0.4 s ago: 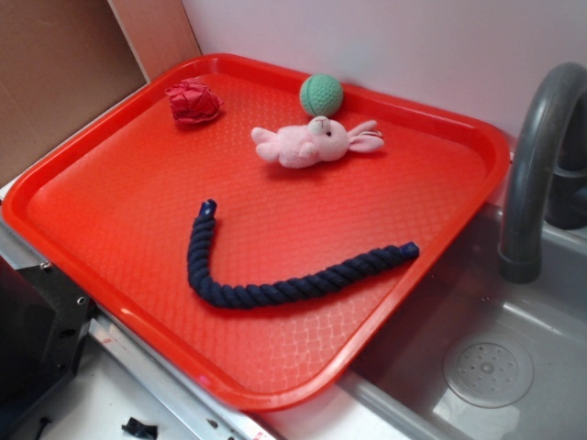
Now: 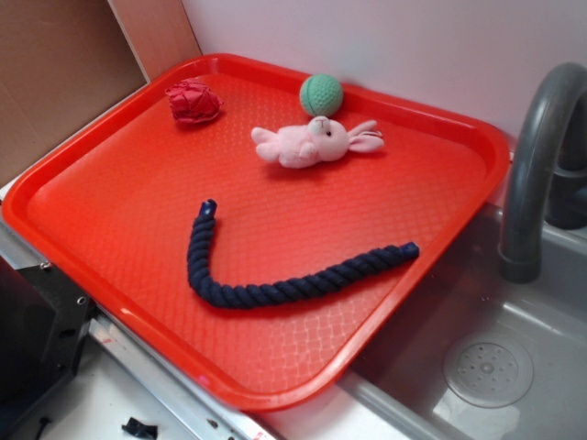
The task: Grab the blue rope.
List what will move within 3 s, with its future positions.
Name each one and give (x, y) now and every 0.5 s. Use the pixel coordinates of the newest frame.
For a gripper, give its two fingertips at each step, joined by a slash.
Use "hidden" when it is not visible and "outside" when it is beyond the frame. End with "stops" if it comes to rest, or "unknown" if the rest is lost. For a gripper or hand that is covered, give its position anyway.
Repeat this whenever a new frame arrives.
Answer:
dark blue rope: (273, 293) (273, 293) (273, 293) (274, 294) (280, 295) (267, 282) (200, 207)
black robot gripper: outside outside (143, 240)/(224, 232) (171, 275)/(243, 269) (186, 269)/(241, 266) (181, 223)/(221, 231) (137, 115)/(172, 125)

